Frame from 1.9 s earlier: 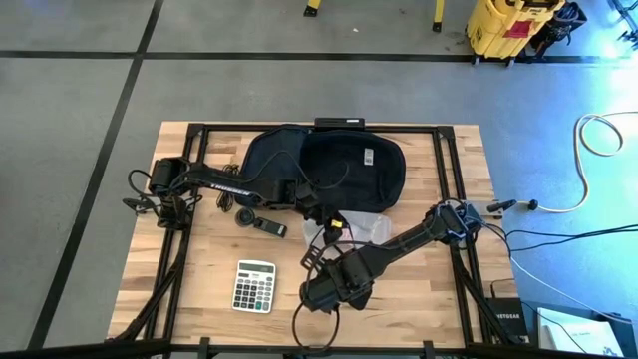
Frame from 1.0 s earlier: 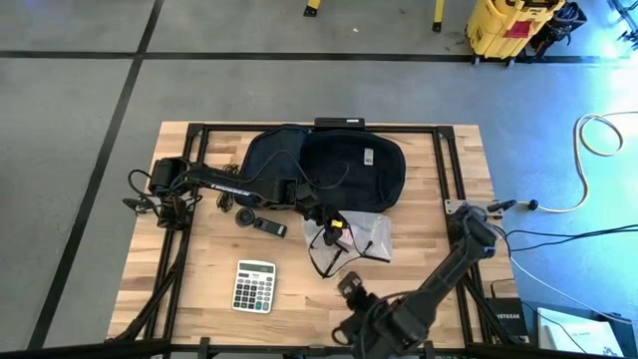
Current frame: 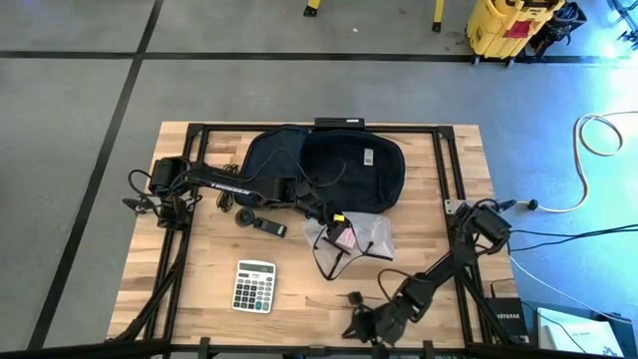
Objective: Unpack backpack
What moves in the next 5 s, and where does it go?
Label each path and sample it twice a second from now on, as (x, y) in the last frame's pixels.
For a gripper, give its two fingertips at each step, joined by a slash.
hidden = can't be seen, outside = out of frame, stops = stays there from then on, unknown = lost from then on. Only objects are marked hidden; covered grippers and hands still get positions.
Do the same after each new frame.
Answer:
robot's right gripper: (342, 339)/(342, 339) (338, 299)/(338, 299) (332, 281)/(332, 281) (346, 271)/(346, 271) (347, 268)/(347, 268) (334, 258)/(334, 258) (356, 295)/(356, 295) (362, 302)/(362, 302) (361, 262)/(361, 261) (353, 251)/(367, 229) (346, 244)/(360, 225)

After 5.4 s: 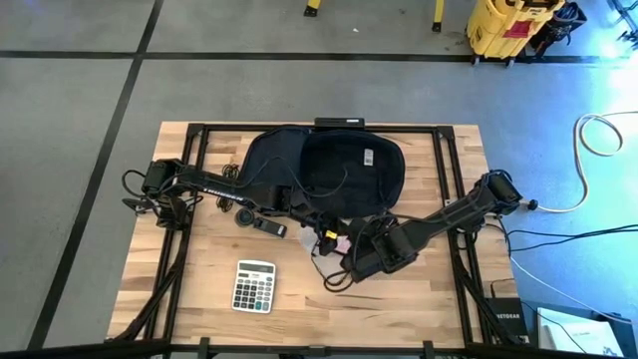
translucent mesh zipper pouch: (346, 249) (345, 249) (345, 249) (345, 250) (351, 249) (363, 249) (367, 254) (356, 258) (344, 262) (333, 265) (332, 265)
robot's left gripper: (350, 233)/(350, 233) (347, 236)/(347, 236) (347, 234)/(346, 246) (356, 228)/(353, 249) (346, 218)/(344, 241) (333, 238)/(336, 263) (295, 249)/(303, 269) (272, 250)/(278, 270) (262, 253)/(267, 272) (264, 251)/(266, 272) (258, 257)/(257, 276)
robot's right gripper: (352, 242)/(361, 230) (355, 237)/(355, 236) (356, 236)/(356, 236) (354, 237)/(354, 237) (362, 235)/(362, 235) (377, 232)/(377, 232) (378, 238)/(378, 238) (373, 246)/(373, 246) (356, 261)/(356, 261) (349, 267)/(349, 267) (347, 266)/(347, 266)

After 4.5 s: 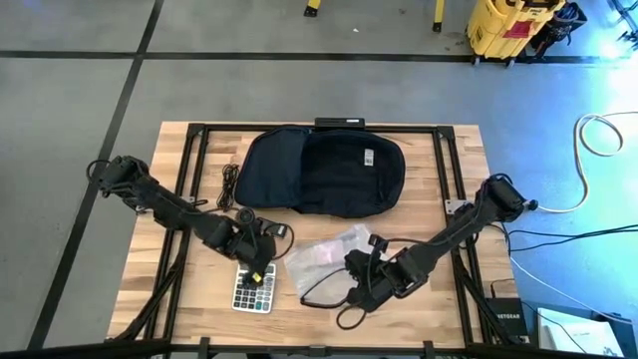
translucent mesh zipper pouch: (333, 265) (332, 265) (331, 265) (330, 265) (330, 265) (330, 265) (326, 264) (322, 262) (325, 257) (335, 256) (348, 259)
white calculator: (254, 286) (254, 288) (254, 289) (254, 290) (255, 296) (256, 301) (257, 306) (257, 311) (259, 313) (261, 311) (271, 297)
robot's left gripper: (264, 251)/(266, 272) (258, 257)/(257, 276) (257, 261)/(255, 278) (257, 266)/(256, 273) (255, 271)/(255, 272) (253, 276)/(253, 276) (259, 283)/(259, 284) (255, 288)/(255, 289) (256, 291)/(256, 291) (259, 288)/(259, 288) (265, 279)/(265, 279)
robot's right gripper: (349, 267)/(349, 267) (347, 266)/(347, 266) (346, 267)/(346, 267) (346, 267)/(346, 267) (345, 267)/(345, 267) (345, 267)/(345, 267) (345, 266)/(345, 266) (341, 260)/(341, 260) (336, 264)/(336, 264) (354, 251)/(354, 251) (365, 266)/(365, 266)

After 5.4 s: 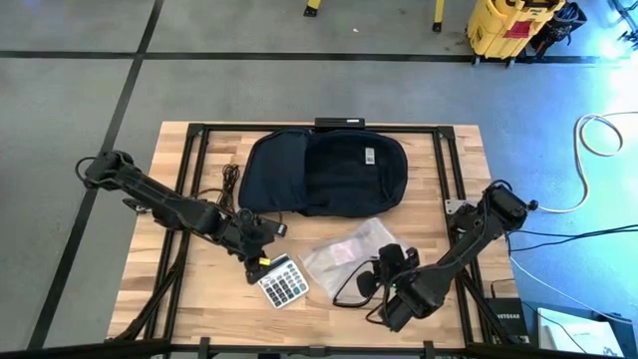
translucent mesh zipper pouch: (356, 261) (360, 260) (357, 261) (346, 260) (339, 259) (335, 260) (335, 260) (338, 256) (342, 254) stops
robot's left gripper: (270, 264)/(270, 264) (271, 256)/(271, 256) (274, 253)/(274, 253) (274, 254)/(274, 254) (279, 258)/(280, 258) (289, 282)/(289, 282) (299, 270)/(299, 270) (303, 262)/(303, 262) (305, 255)/(305, 255) (320, 255)/(320, 255) (327, 248)/(327, 248)
robot's right gripper: (370, 259)/(370, 259) (378, 261)/(378, 261) (371, 262)/(371, 262) (356, 253)/(356, 253) (345, 248)/(345, 248) (344, 251)/(345, 251) (342, 291)/(349, 265) (385, 307)/(389, 282) (376, 284)/(381, 273) (387, 287)/(387, 287) (369, 301)/(369, 301)

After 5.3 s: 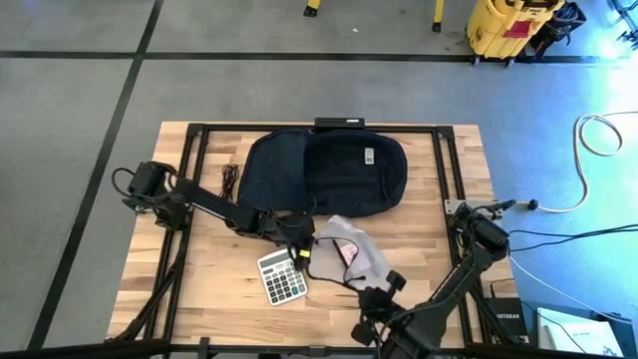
robot's left gripper: (323, 246)/(323, 246) (285, 240)/(285, 240) (275, 251)/(276, 262) (276, 248)/(277, 260) (277, 259)/(277, 266) (279, 257)/(279, 258) (278, 260)/(278, 260) (278, 259)/(278, 260) (283, 246)/(283, 253) (268, 251)/(269, 264) (265, 259)/(269, 270)

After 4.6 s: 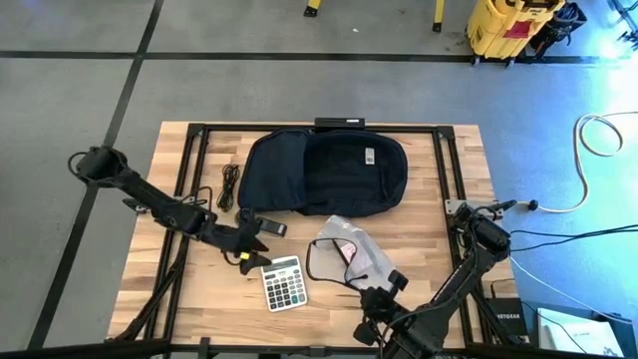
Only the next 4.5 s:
white calculator: (283, 283) (284, 284) (284, 285) (285, 287) (286, 291) (287, 298) (291, 298) (304, 283) (306, 276) (308, 270)
robot's left gripper: (269, 251)/(272, 263) (265, 259)/(269, 271) (270, 267)/(271, 273) (271, 268)/(271, 269) (272, 271)/(272, 271) (276, 274)/(276, 274) (273, 279)/(273, 280) (287, 267)/(287, 267) (292, 255)/(292, 255) (292, 249)/(292, 249)

